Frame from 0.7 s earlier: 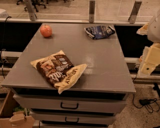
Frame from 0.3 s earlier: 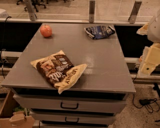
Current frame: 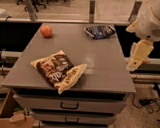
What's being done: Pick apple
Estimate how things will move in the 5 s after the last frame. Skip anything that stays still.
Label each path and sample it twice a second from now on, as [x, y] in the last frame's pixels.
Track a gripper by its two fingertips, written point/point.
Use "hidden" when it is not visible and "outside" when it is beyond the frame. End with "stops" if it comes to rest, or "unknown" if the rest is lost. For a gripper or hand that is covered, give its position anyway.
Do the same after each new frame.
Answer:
red apple: [46, 31] [46, 31] [46, 31] [46, 31] [46, 31] [46, 31] [46, 31] [46, 31] [46, 31] [46, 29] [48, 25]
robot gripper: [130, 70]/[131, 59] [101, 54]/[102, 44] [76, 42]/[76, 33] [72, 42]/[72, 33] [63, 41]/[64, 31] [51, 40]/[54, 30] [39, 39]/[44, 28] [36, 37]/[42, 27] [37, 37]/[42, 27] [41, 32]/[44, 27] [43, 28]/[45, 23]

